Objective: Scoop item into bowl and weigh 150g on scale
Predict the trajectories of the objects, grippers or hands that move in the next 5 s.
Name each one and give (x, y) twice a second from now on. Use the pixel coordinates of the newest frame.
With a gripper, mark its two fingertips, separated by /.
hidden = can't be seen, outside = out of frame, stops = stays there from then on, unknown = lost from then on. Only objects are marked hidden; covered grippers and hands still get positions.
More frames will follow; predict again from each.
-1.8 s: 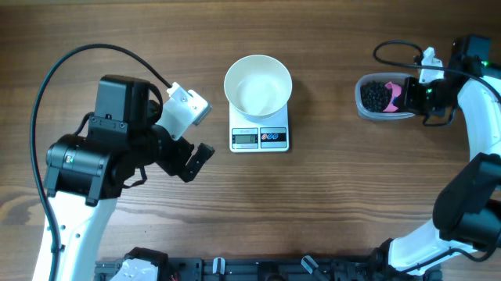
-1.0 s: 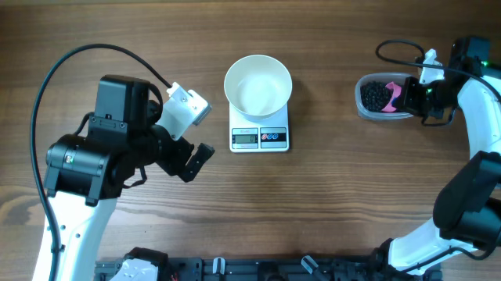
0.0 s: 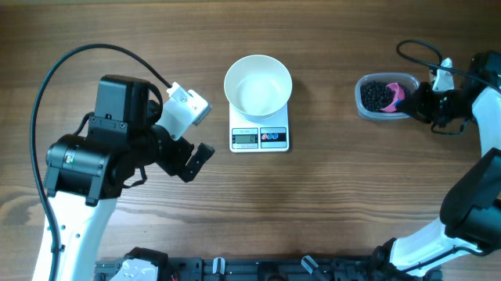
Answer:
pink scoop with blue handle: (396, 98) (399, 99) (399, 100) (404, 98) (405, 93) (399, 85) (375, 74) (325, 66) (288, 72) (276, 75) (273, 77)
robot's right gripper: (398, 107)/(398, 107) (403, 107)/(403, 107) (405, 109)/(406, 110) (416, 108)/(417, 109) (415, 103)/(415, 103) (414, 95)/(414, 95) (386, 86)/(386, 87) (340, 76)/(340, 77) (302, 85)/(302, 85) (289, 87)/(289, 87) (284, 88)/(285, 87)

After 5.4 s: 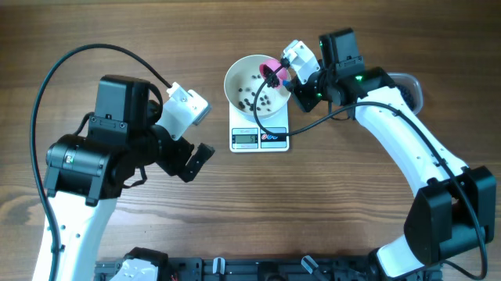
pink scoop with blue handle: (276, 75) (279, 71) (276, 67) (274, 61) (320, 57) (386, 71) (390, 88) (386, 91) (383, 98) (389, 98) (395, 99)
robot's right gripper: (289, 86)/(289, 86) (295, 80)/(295, 80) (294, 76)/(294, 75) (287, 79)/(287, 78) (335, 61)/(335, 60) (408, 88)/(409, 87) (397, 103)/(398, 102) (385, 107)/(386, 107) (385, 108)/(386, 108) (383, 109)/(384, 109) (395, 110)/(396, 111)

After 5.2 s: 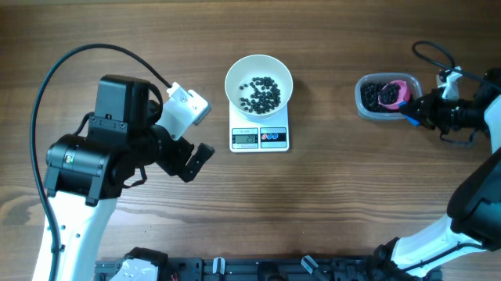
pink scoop with blue handle: (398, 99) (396, 92) (393, 85) (367, 73) (310, 71) (276, 69) (275, 68) (275, 67) (312, 58) (349, 50) (387, 62)
robot's right gripper: (401, 109)/(401, 110) (409, 107)/(409, 107) (413, 100)/(413, 100) (373, 86)/(373, 87) (303, 79)/(304, 79) (292, 83)/(293, 82) (291, 82)/(291, 82) (292, 82)/(293, 81) (290, 78)/(291, 77) (306, 61)/(307, 60) (406, 94)/(407, 93)

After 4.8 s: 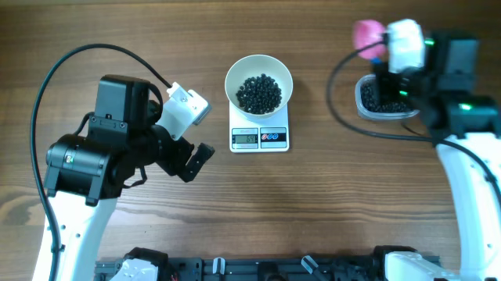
pink scoop with blue handle: (371, 44) (403, 81) (406, 87) hidden hidden (386, 102) (387, 102) (396, 101) (404, 99) (378, 87) (344, 74)
robot's right gripper: (376, 69)/(377, 68) (403, 103)/(404, 103) (414, 106)/(415, 106) (394, 110)/(395, 109) (383, 110)/(384, 109) (384, 113)/(385, 113) (387, 115)/(388, 115) (397, 113)/(398, 113) (411, 111)/(411, 111) (408, 107)/(408, 107) (396, 92)/(395, 92)

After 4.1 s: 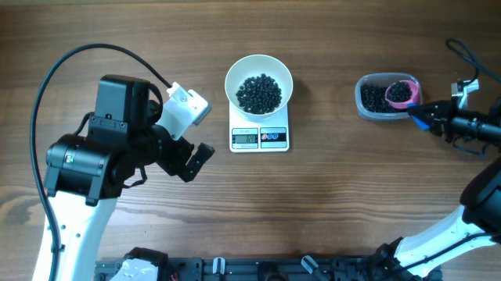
pink scoop with blue handle: (406, 98) (372, 85) (338, 71) (304, 57) (285, 67) (267, 76) (265, 75) (267, 70) (269, 65) (261, 56) (317, 65)
robot's right gripper: (410, 110)/(410, 111) (407, 105)/(407, 105) (386, 88)/(385, 89) (313, 74)/(313, 74) (289, 84)/(289, 84) (279, 90)/(280, 90) (283, 84)/(283, 84) (280, 90)/(281, 89) (284, 83)/(285, 82) (274, 84)/(275, 84) (357, 53)/(358, 52)

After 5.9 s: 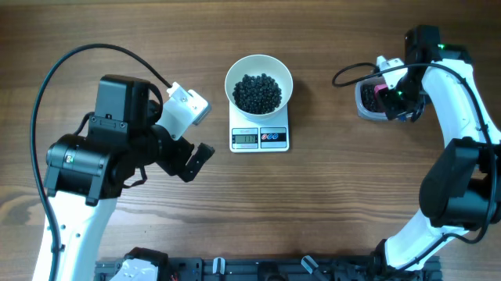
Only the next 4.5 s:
pink scoop with blue handle: (384, 96) (381, 98) (389, 100) (376, 92) (335, 77) (276, 67) (265, 65) (267, 56) stops
robot's right gripper: (389, 113)/(390, 112) (383, 112)/(383, 112) (397, 116)/(397, 117) (402, 106)/(402, 107) (338, 91)/(338, 91) (277, 80)/(277, 80) (277, 78)/(278, 77) (280, 74)/(281, 74) stops

